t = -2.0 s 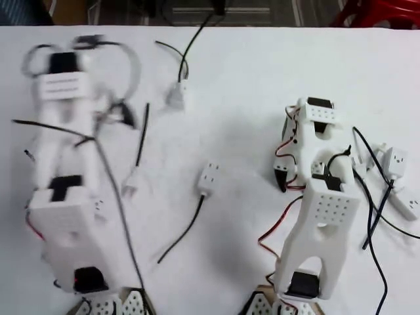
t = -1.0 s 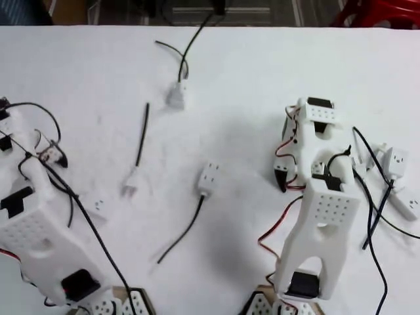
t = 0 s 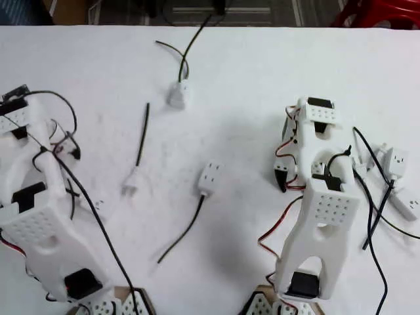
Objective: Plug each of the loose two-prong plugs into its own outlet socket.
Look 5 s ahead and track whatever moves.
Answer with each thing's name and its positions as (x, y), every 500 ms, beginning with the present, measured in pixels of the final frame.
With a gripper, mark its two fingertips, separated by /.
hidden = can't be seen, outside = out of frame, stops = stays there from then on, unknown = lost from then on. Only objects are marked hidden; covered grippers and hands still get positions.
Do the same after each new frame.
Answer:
white two-prong plug with black cord: hidden hidden hidden hidden hidden hidden hidden (177, 125) (184, 140) (184, 140) hidden
white outlet socket with black cord: (96, 206) (94, 206) (88, 201) (84, 193) hidden hidden hidden hidden hidden hidden hidden
left gripper: (58, 169)/(78, 159) (59, 169)/(77, 160) (55, 156)/(69, 149) (52, 133)/(66, 128) (64, 119)/(81, 115) (92, 115)/(112, 112) (131, 117)/(155, 115) (165, 122)/(194, 121) (172, 136)/(199, 136) stops
right gripper: (284, 192)/(292, 191) (284, 192)/(292, 191) (283, 192)/(291, 190) (283, 192)/(291, 190) (283, 192)/(291, 190) (281, 188)/(289, 187) (278, 182)/(286, 181) (276, 165)/(284, 163) (264, 141)/(273, 136) (222, 165)/(228, 159) (199, 156)/(205, 150)

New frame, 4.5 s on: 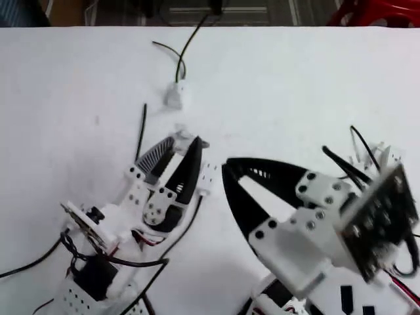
white two-prong plug with black cord: (184, 140) hidden hidden hidden hidden (187, 138) hidden hidden hidden (182, 123) (188, 121)
left gripper: (172, 136)/(199, 136) (172, 136)/(199, 136) (172, 136)/(199, 136) (172, 136)/(199, 136) (174, 137)/(200, 137) (174, 137)/(199, 138) (174, 138)/(199, 138) (177, 138)/(199, 138) (172, 133)/(193, 134) (168, 128)/(186, 129) (175, 126)/(191, 125)
right gripper: (222, 165)/(228, 159) (199, 156)/(205, 150) (176, 146)/(182, 140) (172, 147)/(178, 141) (179, 137)/(185, 131) (188, 120)/(195, 114) (159, 136)/(166, 129) (181, 135)/(187, 129) (214, 130)/(220, 125) (247, 126)/(253, 121) (253, 139)/(260, 134)

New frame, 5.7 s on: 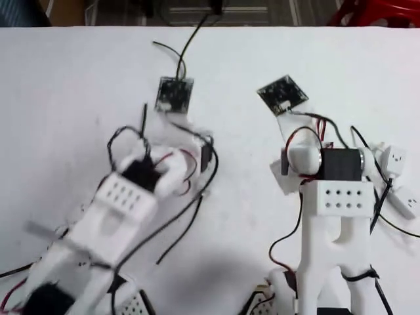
white outlet socket with black cord: (209, 179) (209, 179) (209, 179) (209, 179) (209, 179) (209, 179) (208, 178) (207, 176) (204, 181) stops
left gripper: (182, 139)/(198, 140) (182, 150)/(199, 153) (187, 154)/(203, 159) (194, 159)/(211, 163) (199, 155)/(217, 159) (204, 157)/(222, 162) (203, 156)/(221, 160) (203, 154)/(221, 159) (201, 156)/(219, 161) (201, 157)/(219, 162) (199, 162)/(225, 169)
right gripper: (291, 165)/(298, 163) (288, 183)/(296, 181) (287, 188)/(295, 185) (287, 191)/(294, 188) (286, 192)/(293, 189) (286, 192)/(293, 189) (286, 192)/(293, 189) (286, 192)/(293, 189) (286, 194)/(293, 192) stops

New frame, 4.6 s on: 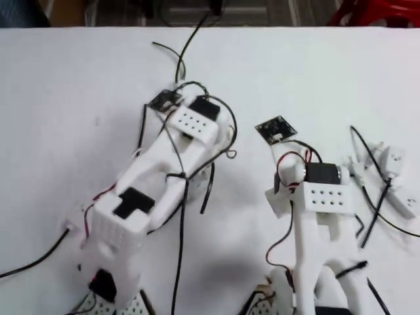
white two-prong plug with black cord: (211, 156) (209, 163) (201, 169) (189, 173) hidden hidden hidden hidden (227, 97) stops
white outlet socket with black cord: (200, 182) (201, 182) (198, 183) (190, 186) (191, 184) (196, 165) hidden hidden (225, 100) stops
left gripper: (201, 157)/(219, 163) (198, 163)/(226, 171) (190, 176)/(220, 186) (178, 193)/(201, 204) (180, 188)/(195, 197) (190, 146)/(206, 152) (187, 97)/(204, 101) (173, 98)/(200, 99) (129, 97)/(177, 91) (60, 121)/(108, 108) (39, 164)/(82, 152)
right gripper: (287, 195)/(295, 192) (289, 195)/(296, 192) (290, 195)/(297, 192) (290, 195)/(298, 192) (291, 195)/(299, 192) (293, 195)/(301, 192) (301, 198)/(308, 195) (304, 204)/(311, 202) (306, 207)/(313, 205) stops

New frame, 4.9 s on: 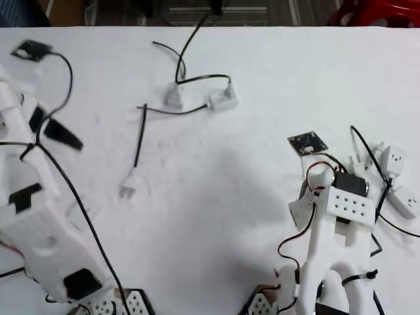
white outlet socket with black cord: (79, 214) hidden hidden hidden hidden (164, 215) (164, 205) (165, 189) (165, 179) stops
left gripper: (37, 160)/(82, 148) (45, 181)/(84, 170) (52, 201)/(86, 193) (59, 222)/(88, 215) (105, 219)/(137, 218) (151, 215)/(186, 220) (152, 200)/(188, 203) (123, 178)/(158, 172) (136, 182)/(169, 176) (117, 177)/(145, 168) (120, 177)/(147, 170)
right gripper: (307, 207)/(314, 205) (306, 208)/(313, 207) (305, 210)/(312, 208) (304, 212)/(311, 210) (311, 214)/(318, 212) (319, 215)/(326, 214) (322, 216)/(329, 214) (322, 215)/(329, 214) (320, 215)/(327, 214) stops

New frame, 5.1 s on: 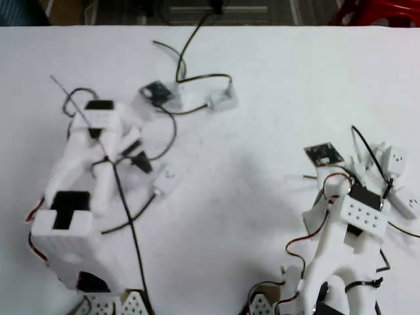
white outlet socket with black cord: (167, 180) (190, 215) (196, 226) (193, 222) (197, 213) (201, 196) (200, 188) stops
left gripper: (123, 179)/(150, 172) (161, 201)/(186, 205) (165, 242)/(185, 256) (167, 247)/(184, 262) (170, 236)/(189, 251) (170, 206)/(192, 215) (152, 186)/(178, 187) (128, 182)/(156, 177) (110, 184)/(135, 179) (120, 179)/(146, 175) (118, 180)/(142, 180)

